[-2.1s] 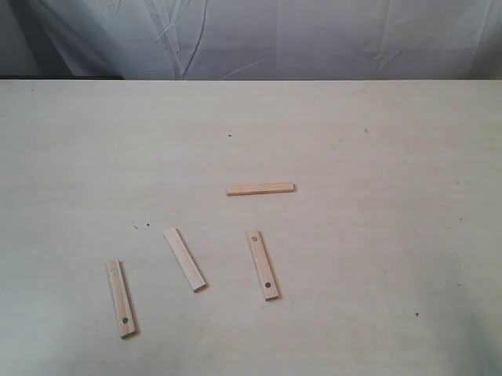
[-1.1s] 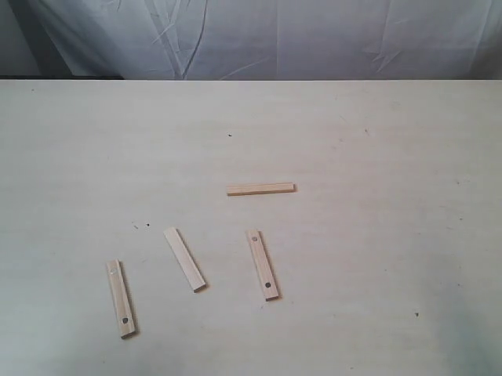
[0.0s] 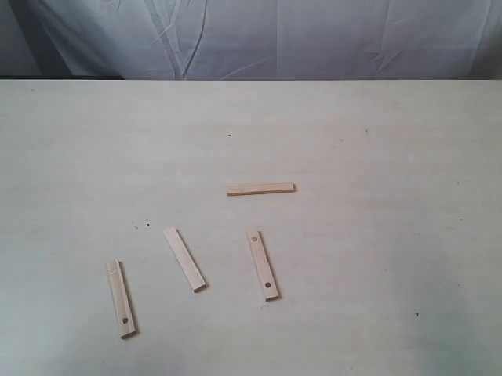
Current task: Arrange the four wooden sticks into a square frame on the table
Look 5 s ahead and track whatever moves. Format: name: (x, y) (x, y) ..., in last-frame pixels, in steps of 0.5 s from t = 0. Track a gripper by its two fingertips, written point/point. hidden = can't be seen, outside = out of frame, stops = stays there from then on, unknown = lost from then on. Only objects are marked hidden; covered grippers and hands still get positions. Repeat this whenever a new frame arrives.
wooden stick with two dots: (263, 265) (263, 265) (263, 265) (263, 265) (263, 265) (268, 251) (279, 219) (281, 207) stops
robot's right gripper: outside (447, 203)/(447, 203) (297, 235)/(297, 235) (261, 259)/(267, 257) (254, 270)/(276, 265) (254, 269)/(271, 266) (276, 210)/(291, 211) (275, 206)/(290, 207) (270, 210)/(299, 211) (286, 203)/(287, 203) (316, 195)/(316, 195)

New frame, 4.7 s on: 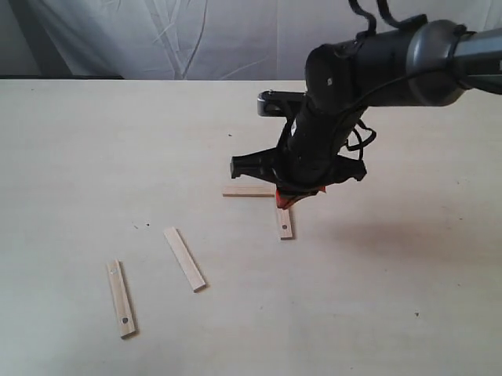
plain wooden stick: (184, 259) (184, 259) (184, 259) (184, 259) (184, 259) (184, 259) (184, 259) (184, 259) (184, 259) (181, 257) (199, 222)
robot's left gripper: outside outside outside outside outside (83, 206)/(83, 206) (197, 227)/(199, 227) (161, 244)/(201, 237) (166, 259)/(205, 251) (169, 260)/(197, 256) (198, 210)/(214, 212)
robot's right gripper: (282, 204)/(283, 204) (374, 199)/(374, 199) (401, 220)/(402, 220) (400, 212)/(400, 213) (398, 211)/(399, 211) (395, 208)/(395, 208) (394, 201)/(395, 201) (397, 201)/(397, 201) (397, 197)/(397, 197) (397, 189)/(397, 189) (397, 192)/(397, 192)

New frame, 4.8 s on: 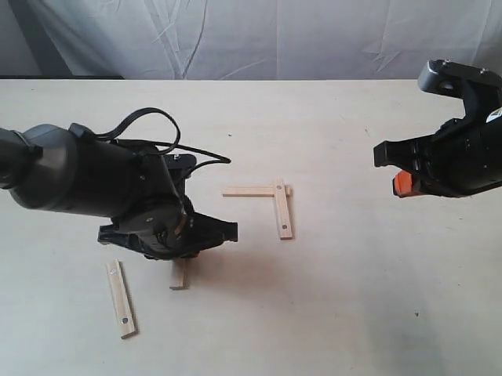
plain wooden stick: (180, 256) (221, 192) (233, 211) stops
robot's left gripper: (177, 253)/(193, 253) (221, 172)/(237, 175) (233, 207)/(247, 209) (232, 209)/(247, 210) (229, 207)/(244, 207) (224, 207)/(247, 206) (146, 145)/(147, 145) (57, 134)/(58, 134) (28, 136)/(28, 136) outside outside
robot's right gripper: (397, 189)/(397, 189) (397, 194)/(397, 194) (397, 190)/(397, 190) (397, 190)/(397, 190) (396, 190)/(397, 190) (395, 189)/(395, 189) (386, 198)/(387, 198) (265, 234)/(266, 234) (141, 272)/(141, 272) (103, 297)/(103, 297) (101, 304)/(136, 288)

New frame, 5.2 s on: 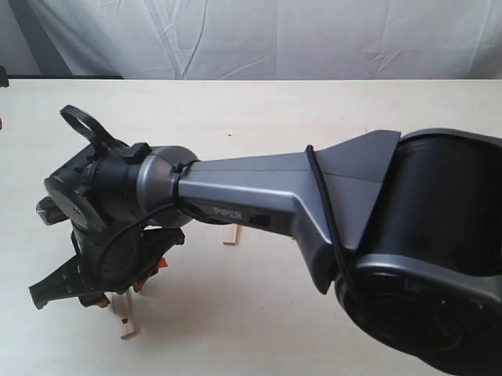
wooden stick with two dots: (121, 298) (191, 222) (259, 202) (264, 215) (262, 222) (262, 228) stops
robot's left gripper: outside outside (24, 147)/(25, 147) (44, 148)/(44, 148) (44, 148)/(45, 148) (44, 149)/(45, 149) (76, 150)/(76, 150) (124, 148)/(124, 148) (87, 180)/(88, 180) (31, 123)/(32, 123) (30, 122)/(31, 122)
robot's right gripper: (99, 305)/(134, 290) (152, 250)/(167, 239) (256, 206)/(259, 192) (264, 229)/(263, 214) (262, 232)/(262, 218) (265, 234)/(264, 209) (297, 173)/(297, 172) (397, 183)/(397, 183) (478, 149)/(478, 149) outside outside

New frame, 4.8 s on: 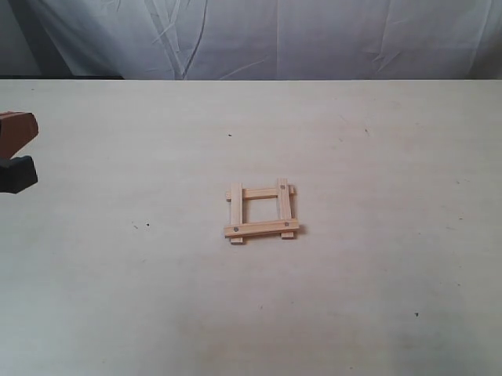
robot's left gripper: (30, 122)/(31, 122) (30, 122)/(31, 122) (30, 122)/(31, 122) (30, 122)/(31, 122) (30, 122)/(31, 122) (29, 122)/(30, 122) outside outside outside stops

